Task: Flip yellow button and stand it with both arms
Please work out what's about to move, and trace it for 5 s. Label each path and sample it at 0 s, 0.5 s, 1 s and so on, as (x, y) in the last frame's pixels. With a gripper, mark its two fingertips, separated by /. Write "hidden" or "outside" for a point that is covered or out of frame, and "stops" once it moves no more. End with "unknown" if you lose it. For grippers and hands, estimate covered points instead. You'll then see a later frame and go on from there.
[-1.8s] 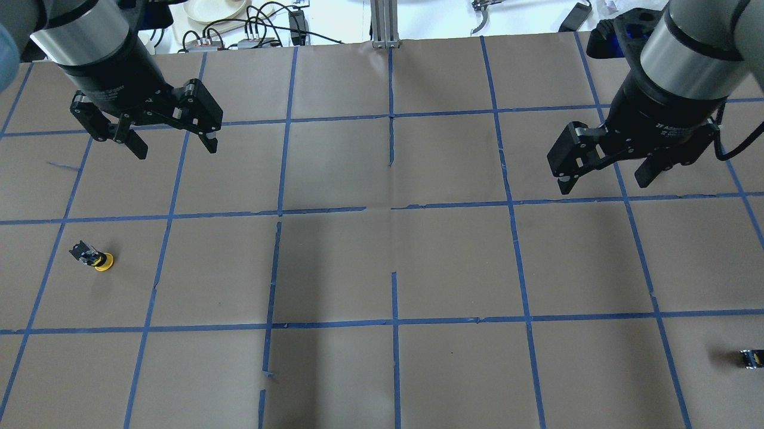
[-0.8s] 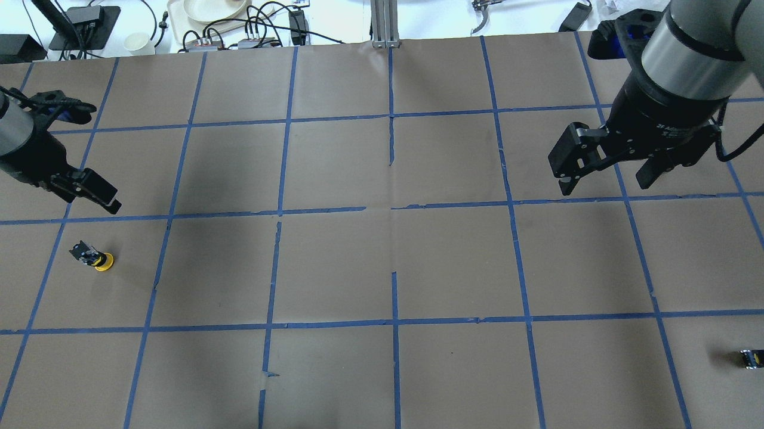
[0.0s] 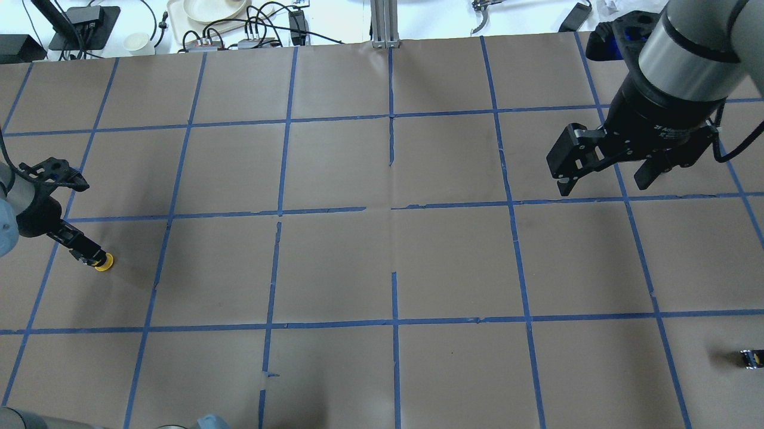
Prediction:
yellow push button: (92, 256) (92, 256) (92, 256) (93, 250) (126, 235) (223, 185) (294, 146) (348, 113) (372, 117) (388, 123) (388, 123)
robot's left gripper: (69, 237)/(99, 256) (73, 240)/(101, 258) (78, 242)/(99, 258) (83, 242)/(95, 251) (118, 226)/(129, 232) (212, 184)/(221, 181) (302, 140)/(308, 125) (348, 117)/(347, 91) (385, 128)/(384, 99) stops
robot's right gripper: (565, 190)/(636, 184) (563, 194)/(633, 189) (562, 200)/(632, 196) (562, 201)/(632, 197) (564, 201)/(633, 198) (537, 181)/(604, 193) (495, 125)/(547, 167) (468, 69)/(503, 137) (449, 38)/(472, 120) (423, 55)/(447, 137) (415, 64)/(438, 145)

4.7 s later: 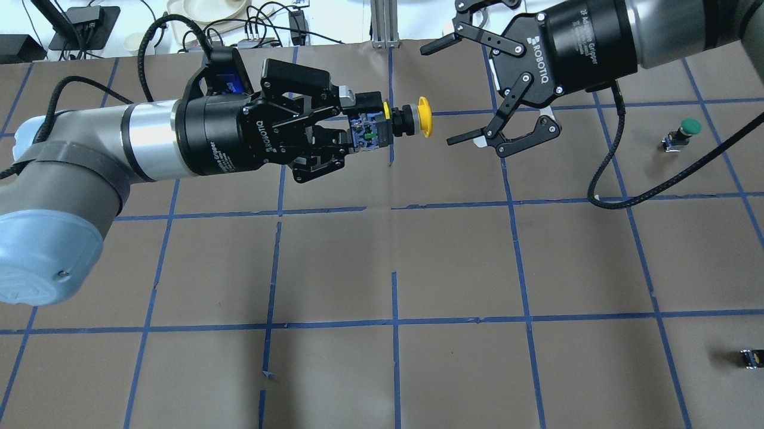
yellow push button: (388, 123) (388, 123) (388, 122) (388, 121) (388, 120) (405, 118) (460, 123) (562, 162) (646, 198) (693, 202) (712, 206)
robot's left gripper: (388, 132)/(387, 103) (388, 132)/(387, 103) (388, 131)/(386, 101) (388, 131)/(387, 101) (388, 132)/(386, 100) (377, 150)/(373, 82) (346, 174)/(362, 124) (254, 184)/(294, 156) (167, 143)/(224, 139) (155, 110)/(214, 113) (156, 118)/(214, 118)
robot's right gripper: (419, 58)/(443, 140) (413, 70)/(435, 148) (410, 82)/(431, 156) (408, 97)/(422, 148) (408, 104)/(418, 141) (414, 97)/(424, 135) (473, 93)/(485, 128) (566, 144)/(587, 164) (650, 177)/(672, 181) (699, 189)/(713, 180) (728, 204)/(731, 188)

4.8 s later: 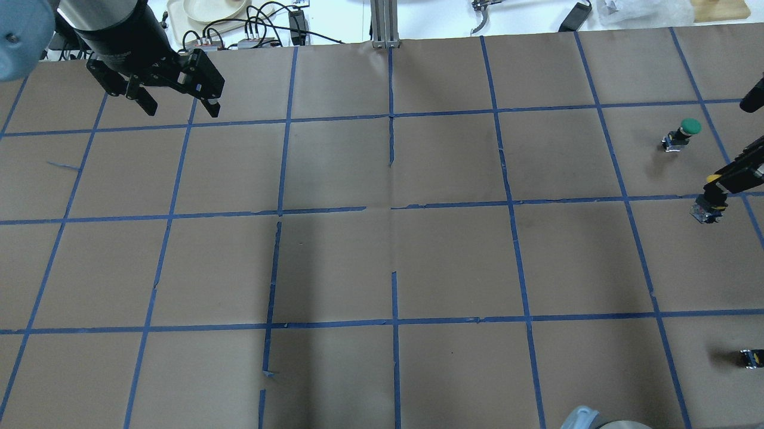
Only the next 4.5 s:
yellow push button: (709, 204) (717, 211) (722, 224) (721, 234) (717, 235) stops
robot's left gripper: (157, 114)/(215, 115) (156, 120)/(213, 119) (157, 122)/(214, 120) (153, 122)/(211, 122) (145, 123)/(205, 121) (146, 121)/(205, 119) (146, 121)/(205, 119) (145, 119)/(205, 118) (142, 117)/(203, 114) (150, 118)/(211, 113)
robot's right gripper: (716, 195)/(723, 181) (729, 210)/(728, 191) (717, 226)/(713, 206) (723, 235)/(719, 215) (719, 242)/(714, 209) (733, 240)/(735, 198) (740, 211)/outside (696, 179)/(745, 171) (582, 172)/(647, 177) (553, 190)/(626, 195)

